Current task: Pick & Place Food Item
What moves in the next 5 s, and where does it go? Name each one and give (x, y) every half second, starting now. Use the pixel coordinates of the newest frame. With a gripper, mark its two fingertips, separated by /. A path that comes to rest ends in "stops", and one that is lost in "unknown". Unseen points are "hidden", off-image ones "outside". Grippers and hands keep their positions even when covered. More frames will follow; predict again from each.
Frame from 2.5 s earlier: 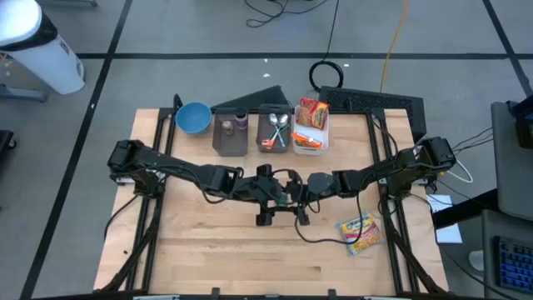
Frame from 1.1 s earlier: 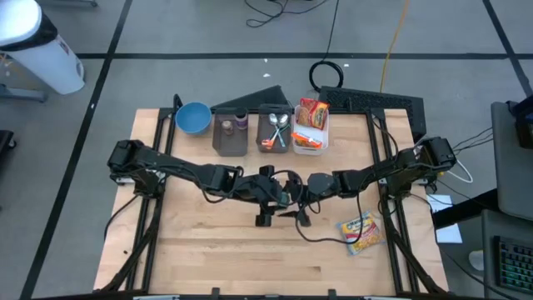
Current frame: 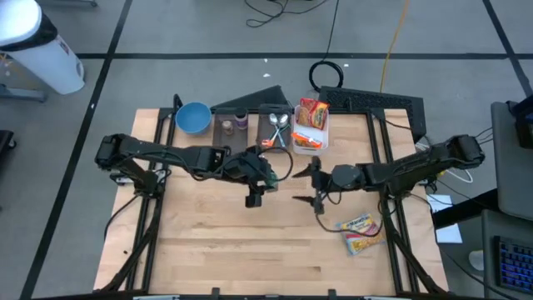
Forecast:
green-capped spice bottle: (270, 182) (254, 164) (239, 146) (228, 131) (234, 131) (239, 135) stops
robot's left gripper: (274, 173)/(274, 186) (264, 164)/(266, 176) (251, 151)/(253, 162) (226, 121)/(232, 130) (233, 122)/(239, 131) (238, 127)/(244, 135) (237, 126)/(246, 138) (232, 117)/(243, 131) (244, 120)/(252, 136) (257, 140)/(260, 159) (262, 168)/(257, 192)
robot's right gripper: (292, 198)/(291, 179) (308, 186)/(310, 169) (313, 184)/(315, 165) (314, 177)/(316, 159) stops

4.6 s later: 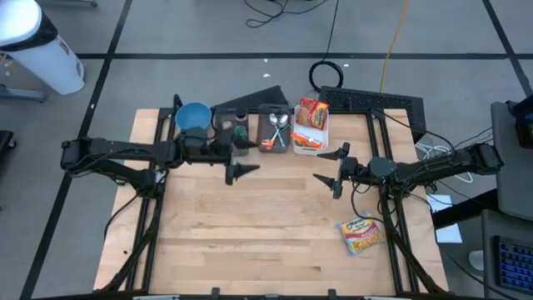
robot's left gripper: (259, 144)/(260, 165) (261, 173)/(256, 197) (261, 180)/(256, 205) (266, 182)/(260, 208) (266, 182)/(260, 209) (266, 176)/(262, 203) (266, 176)/(262, 202) (266, 176)/(262, 202) (264, 164)/(265, 189) (264, 155)/(267, 178) (266, 167)/(265, 192)

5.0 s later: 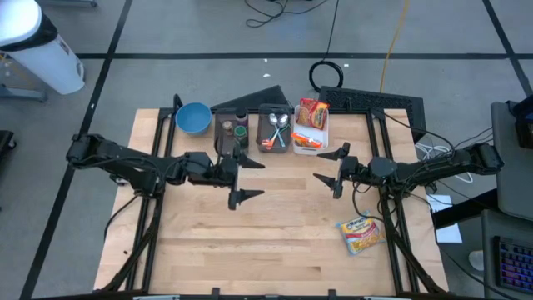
robot's left gripper: (266, 167)/(265, 192) (266, 172)/(263, 197) (266, 173)/(263, 199) (266, 173)/(263, 199) (266, 174)/(262, 200) (267, 177)/(265, 200) (295, 197)/(291, 216) (298, 208)/(291, 227) stops
robot's right gripper: (313, 173)/(317, 156) (313, 173)/(317, 156) (316, 167)/(320, 149) (316, 165)/(322, 146) (306, 176)/(309, 156) (327, 189)/(328, 171) (348, 214)/(345, 197) (346, 230)/(340, 214) (346, 232)/(341, 217) (345, 230)/(342, 222) (343, 226)/(343, 225)

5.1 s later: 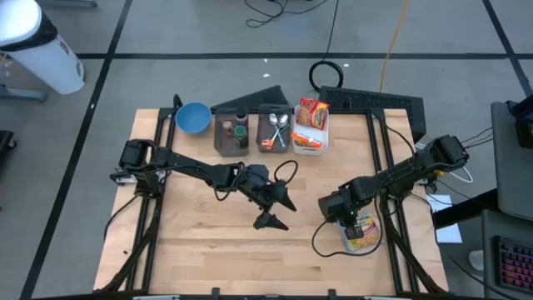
ramen packet in zip bag: (360, 232) (351, 226) (327, 211) (295, 188) (279, 164) (269, 154) (266, 153) stops
robot's left gripper: (295, 211)/(288, 230) (292, 202)/(285, 221) (272, 172)/(269, 195) (260, 159)/(260, 181) (261, 146)/(266, 169) (263, 142)/(269, 165) (259, 134)/(269, 156) (262, 136)/(269, 153) (263, 138)/(267, 148) (264, 137)/(267, 144) (265, 140)/(266, 143)
robot's right gripper: (343, 226)/(343, 225) (340, 224)/(340, 224) (320, 207)/(320, 207) (297, 181)/(297, 181) (285, 153)/(285, 153) (272, 141)/(272, 141) stops

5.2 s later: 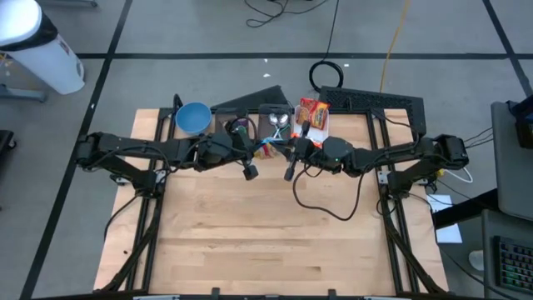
ramen packet in zip bag: (266, 149) (266, 149) (265, 152) (264, 156) (260, 156) (262, 157) (264, 158) stops
robot's left gripper: (265, 141)/(266, 141) (266, 142)/(266, 142) (264, 145)/(265, 145) (260, 149)/(260, 149) (260, 151)/(260, 151) (266, 154)/(266, 154) stops
robot's right gripper: (270, 142)/(270, 142) (270, 142)/(270, 142) (267, 153)/(269, 146) (279, 159)/(280, 145) (280, 162)/(279, 149) (274, 164)/(273, 151) (269, 160)/(268, 148) (267, 162)/(266, 150) (266, 159)/(265, 150) (266, 156)/(266, 154) (266, 155)/(266, 155)

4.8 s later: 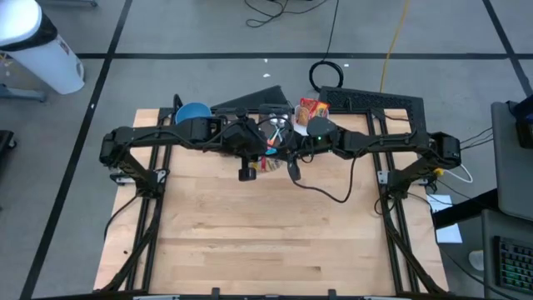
ramen packet in zip bag: (266, 160) (266, 159) (266, 158) (266, 158) (264, 149) (270, 133) (291, 123) (305, 119) (313, 118) (310, 119) (308, 121)
robot's left gripper: (265, 154)/(265, 154) (265, 152)/(265, 153) (265, 147)/(265, 154) (260, 138)/(261, 154) (245, 127)/(248, 144) (240, 138)/(242, 154) (242, 145)/(245, 159) (243, 150)/(246, 164) stops
robot's right gripper: (266, 155)/(266, 155) (266, 154)/(266, 154) (265, 154)/(265, 154) (266, 153)/(266, 153) (268, 145)/(268, 145) (277, 126)/(277, 126) (299, 117)/(299, 117) (308, 113)/(308, 113) (320, 111)/(320, 111) (315, 112)/(315, 112) (311, 117)/(311, 117)

